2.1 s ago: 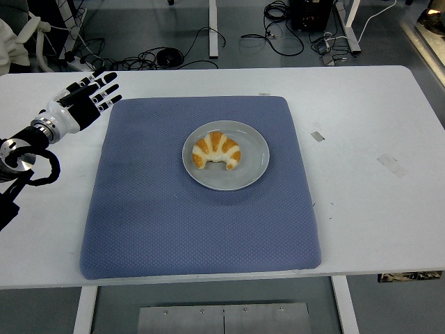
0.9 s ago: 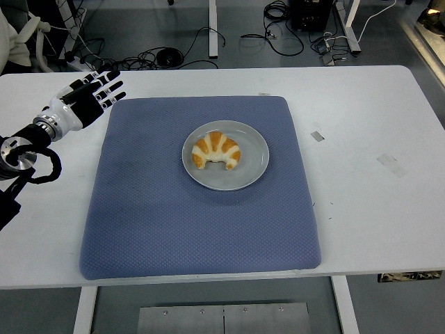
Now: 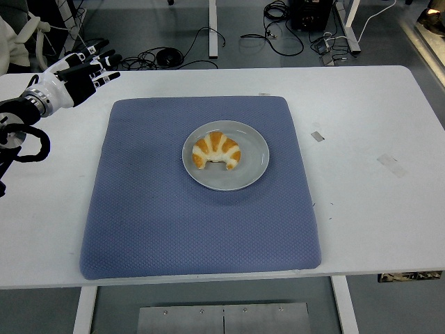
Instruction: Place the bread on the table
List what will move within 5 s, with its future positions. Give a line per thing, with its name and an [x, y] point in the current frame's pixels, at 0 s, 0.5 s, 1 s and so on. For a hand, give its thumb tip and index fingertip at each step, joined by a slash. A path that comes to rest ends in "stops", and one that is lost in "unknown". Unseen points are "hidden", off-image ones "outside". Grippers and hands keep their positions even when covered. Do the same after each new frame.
black and white robot hand: [102, 67]/[108, 42] [142, 71]/[128, 43] [171, 84]/[162, 50] [198, 97]/[193, 58] [218, 124]/[218, 83] [217, 137]/[221, 96] [210, 147]/[216, 107] [211, 151]/[217, 113] [215, 152]/[220, 114] [217, 154]/[222, 116] [221, 156]/[225, 118]

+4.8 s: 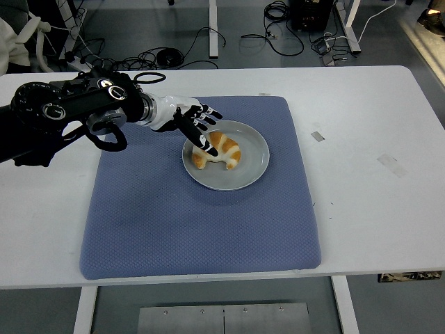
croissant bread: [216, 150] [216, 150] [216, 150] [216, 150] [216, 150] [216, 151] [216, 152] [216, 152] [216, 155] [217, 150] [207, 129]
black and white robot hand: [217, 155]/[222, 118] [225, 156]/[230, 118] [229, 153]/[233, 114] [221, 157]/[228, 116] [223, 161]/[229, 120] [223, 156]/[230, 127] [221, 152]/[229, 129] [218, 153]/[227, 132] [218, 156]/[227, 138] [218, 149]/[226, 135] [207, 127]/[214, 113]

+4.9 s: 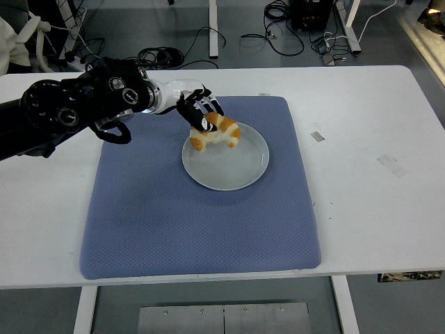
croissant bread: [216, 131] [174, 122] [151, 130] [143, 138] [141, 142] stops
black and white robot hand: [216, 129]/[223, 115] [175, 120]/[180, 106] [152, 128]/[158, 114] [144, 136]/[150, 122] [143, 140]/[149, 126] [143, 143]/[149, 129] [142, 139]/[145, 107] [142, 123]/[139, 83] [140, 99]/[130, 66] [138, 88]/[124, 65] [138, 85]/[124, 69]

